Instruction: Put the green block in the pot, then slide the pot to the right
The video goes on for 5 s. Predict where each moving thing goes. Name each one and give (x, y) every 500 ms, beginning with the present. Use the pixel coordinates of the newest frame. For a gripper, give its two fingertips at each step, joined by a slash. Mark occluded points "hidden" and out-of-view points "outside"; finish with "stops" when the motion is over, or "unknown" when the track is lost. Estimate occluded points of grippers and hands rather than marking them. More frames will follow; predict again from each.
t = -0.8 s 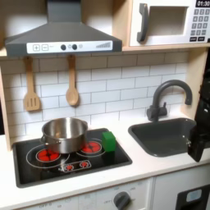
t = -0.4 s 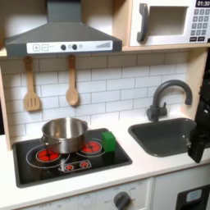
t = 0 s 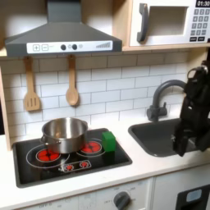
gripper: (181, 162)/(199, 157) (155, 149)/(173, 145) (135, 140)/(152, 136) (119, 134)/(136, 131) (109, 131)/(125, 128) (104, 132)/(120, 129) (105, 135)/(121, 133) (102, 135)/(118, 133) (101, 138)/(116, 136) (98, 146)/(113, 143) (95, 150)/(111, 147)

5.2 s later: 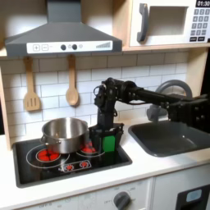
green block: (108, 142) (109, 142) (113, 139) (110, 128) (99, 120) (88, 119) (77, 119) (66, 123) (61, 136) (61, 136) (67, 136)
silver metal pot: (65, 135) (65, 135) (65, 135) (65, 135) (65, 135) (65, 135) (65, 135) (65, 135) (65, 135) (66, 135) (72, 135)
gripper: (96, 152)/(112, 149) (102, 152)/(111, 150) (108, 144)/(116, 143) (104, 136)/(113, 134) (85, 124)/(94, 122) (71, 120)/(80, 118) (60, 122)/(69, 120) (56, 124)/(69, 121) (54, 129)/(71, 126) (59, 135)/(75, 132) (68, 144)/(85, 141)

